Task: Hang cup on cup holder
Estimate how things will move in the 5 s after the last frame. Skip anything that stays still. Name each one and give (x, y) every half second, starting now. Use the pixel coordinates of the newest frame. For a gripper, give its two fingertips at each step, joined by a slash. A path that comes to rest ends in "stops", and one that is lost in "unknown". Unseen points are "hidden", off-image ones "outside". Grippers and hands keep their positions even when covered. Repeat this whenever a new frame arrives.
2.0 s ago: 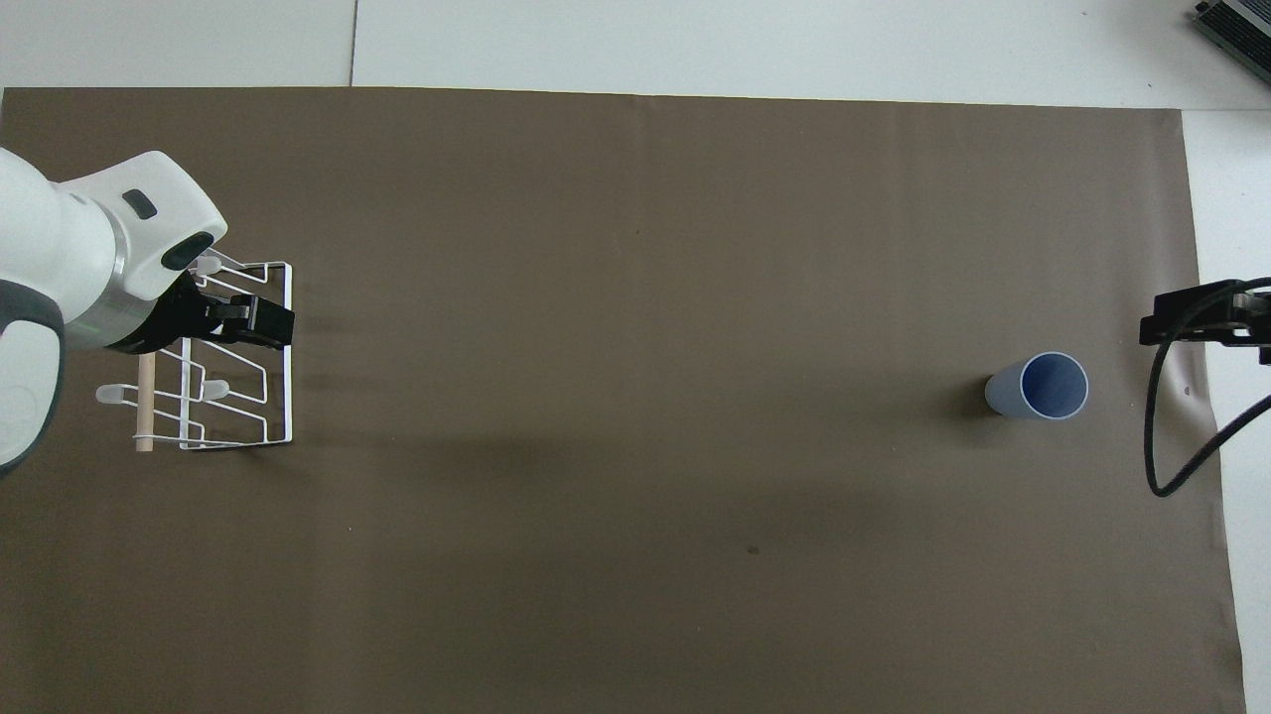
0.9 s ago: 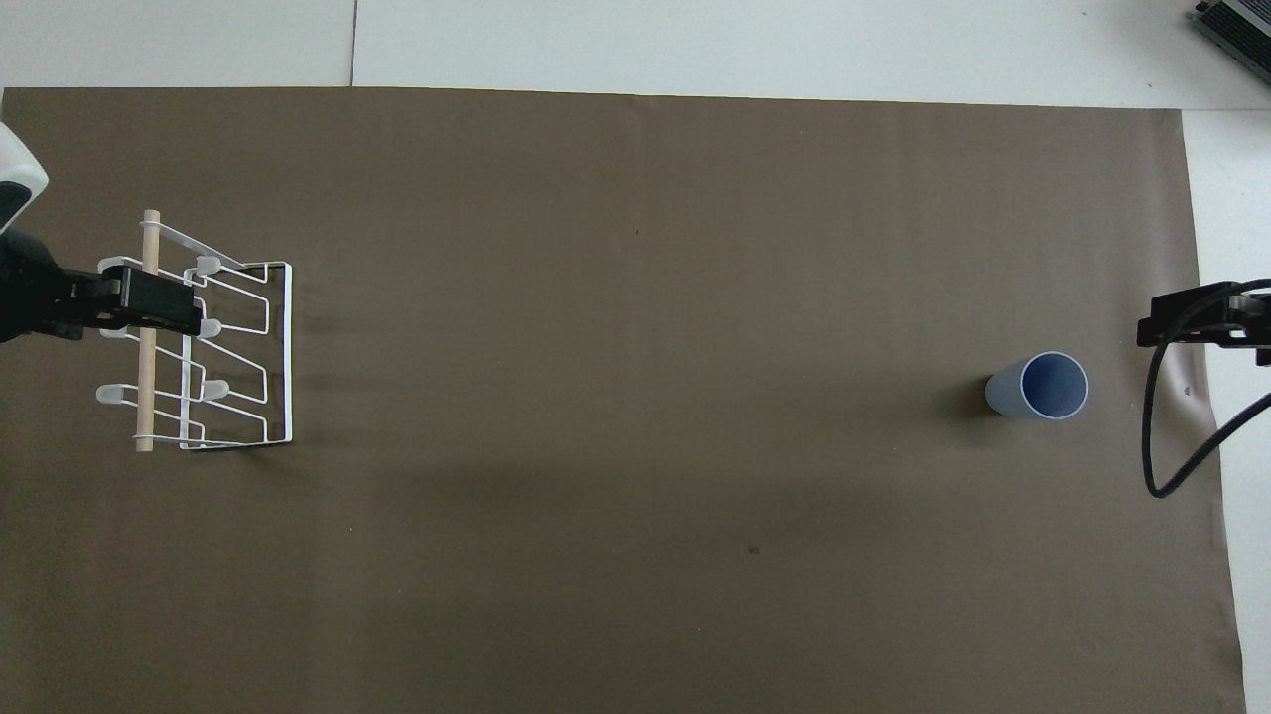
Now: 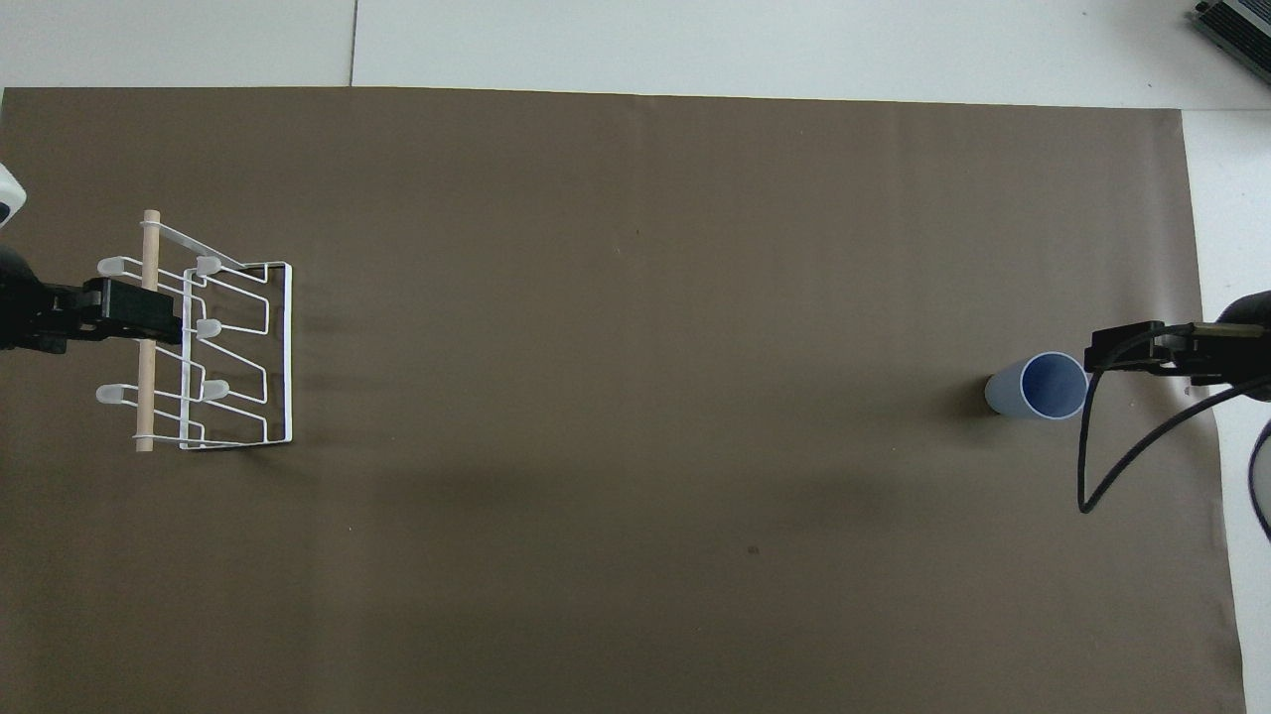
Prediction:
blue plastic cup: (1037, 387) (1037, 387) (1037, 387) (1037, 387) (1037, 387) (1023, 387) (952, 363) (811, 370) (687, 377) (559, 385) (413, 407)
robot's left gripper: (170, 329)/(59, 338) (179, 336)/(70, 344) (184, 345)/(75, 353) (185, 345)/(76, 353) (187, 346)/(79, 354) (188, 346)/(80, 354) (189, 340)/(81, 351) (228, 297)/(141, 353) (289, 263)/(237, 353) (306, 252)/(293, 365) (322, 281)/(315, 394)
robot's right gripper: (1193, 373)/(1092, 361) (1104, 385)/(1016, 377) (1059, 380)/(980, 375) (1034, 384)/(960, 380) (1002, 393)/(970, 391) (991, 390)/(986, 390) (954, 356)/(950, 356) (797, 362)/(792, 361) (680, 360)/(677, 359) (556, 380)/(552, 379) (408, 397)/(403, 395)

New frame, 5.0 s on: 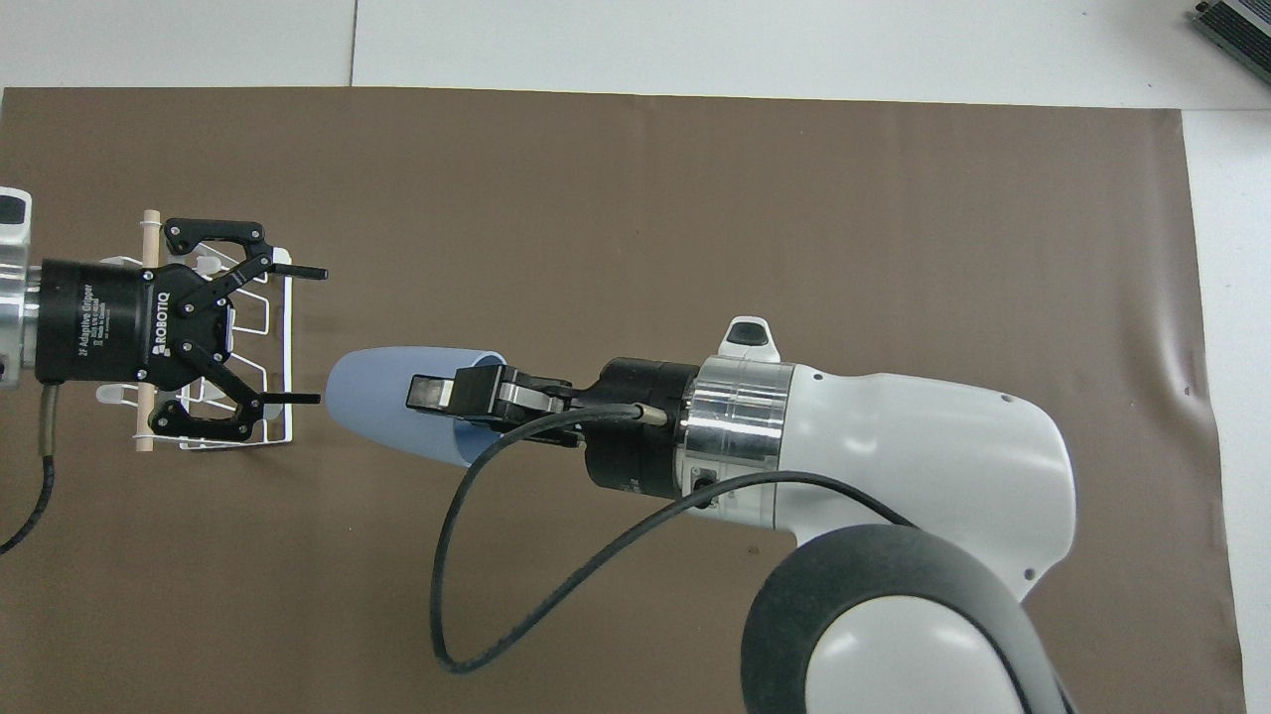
blue plastic cup: (417, 405) (357, 439) (342, 444) (342, 444) (342, 445) (343, 446) (346, 447) (347, 450) (341, 455) (295, 448) (218, 427)
robot's left gripper: (322, 278)/(315, 391) (286, 296)/(276, 416) (283, 327)/(262, 453) (287, 362)/(260, 495) (303, 375)/(273, 507) (316, 381)/(287, 513) (327, 385)/(309, 483) (329, 386)/(311, 484) (330, 391)/(311, 487) (296, 398)/(270, 486) (216, 367)/(174, 445)
robot's right gripper: (414, 395)/(409, 394) (353, 429)/(348, 427) (339, 435)/(333, 433) (340, 433)/(334, 431) (340, 433)/(335, 431) (342, 434)/(337, 432) (343, 437)/(338, 435) (347, 438)/(335, 433) (390, 448)/(324, 408) (417, 445)/(333, 411) (514, 374)/(413, 400)

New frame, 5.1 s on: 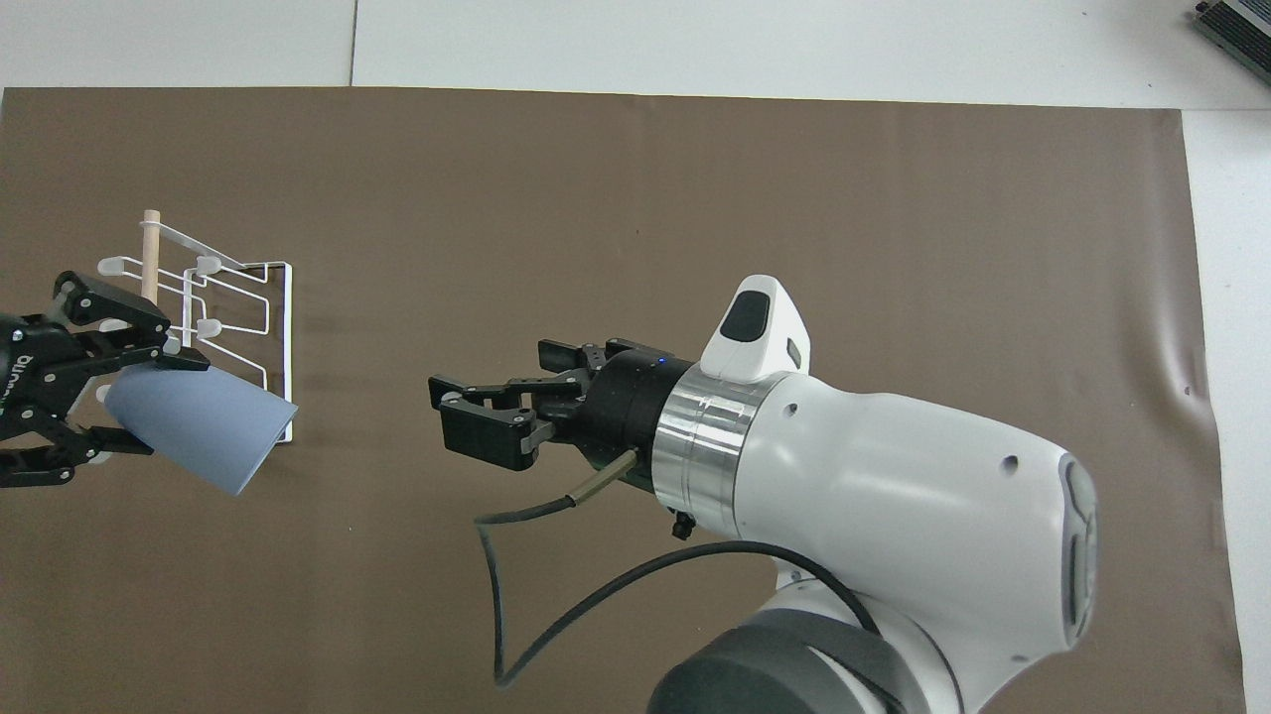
blue plastic cup: (201, 422) (113, 364) (104, 293) (129, 260) (147, 243) (168, 249) (182, 256) (201, 269) (224, 280) (237, 285) (238, 288)
robot's left gripper: (194, 363)/(145, 437) (114, 306)/(46, 367) (104, 232)/(30, 278) (130, 209)/(57, 241) (154, 204)/(85, 231) (179, 219)/(112, 241) (189, 223)/(123, 245) (211, 241)/(148, 261) (231, 248)/(148, 274) (184, 234)/(81, 252) (200, 295)/(88, 293)
robot's right gripper: (544, 349)/(445, 386) (673, 314)/(594, 382) (874, 306)/(795, 373) (1092, 329)/(997, 368) (1180, 333)/(1075, 359) (1248, 317)/(1139, 330) (1239, 331)/(1129, 326) (1255, 352)/(1143, 345) (1250, 362)/(1137, 357) stops

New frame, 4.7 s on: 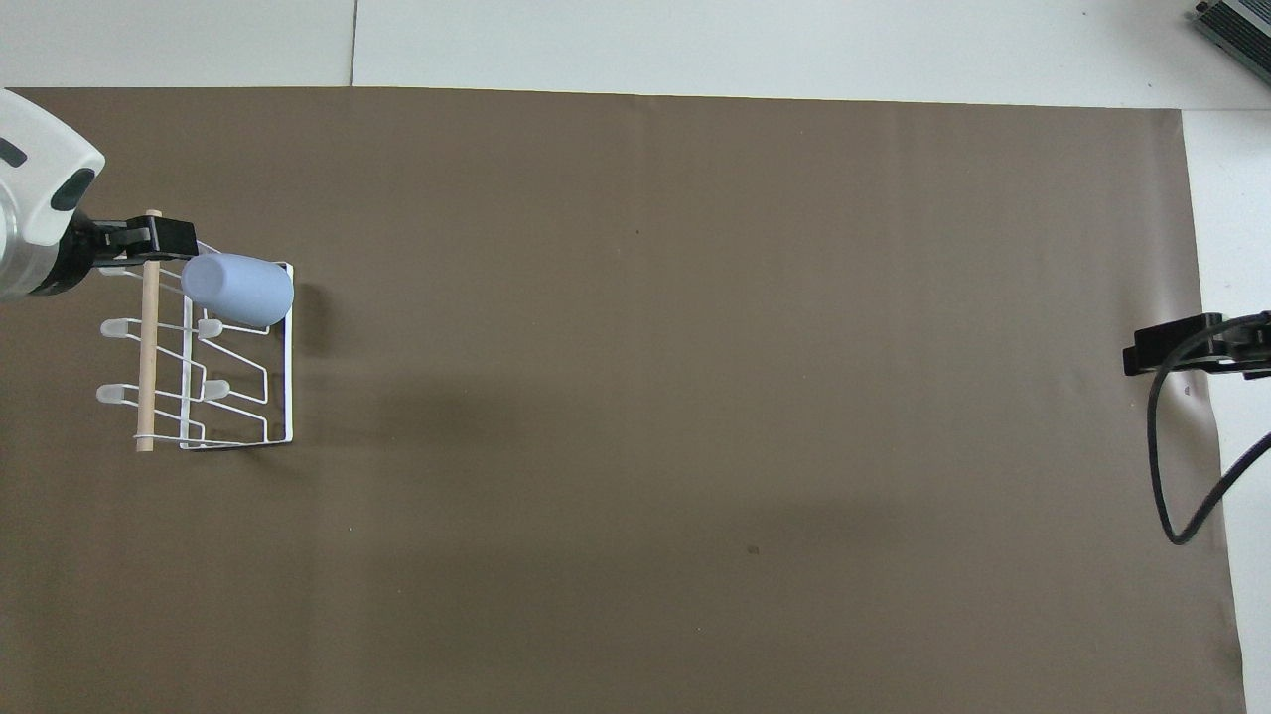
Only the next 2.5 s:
robot's left gripper: (178, 249)/(68, 260) (250, 314)/(144, 307) (257, 313)/(150, 305) (168, 300)/(49, 295) (164, 302)/(47, 295) (159, 313)/(43, 306)

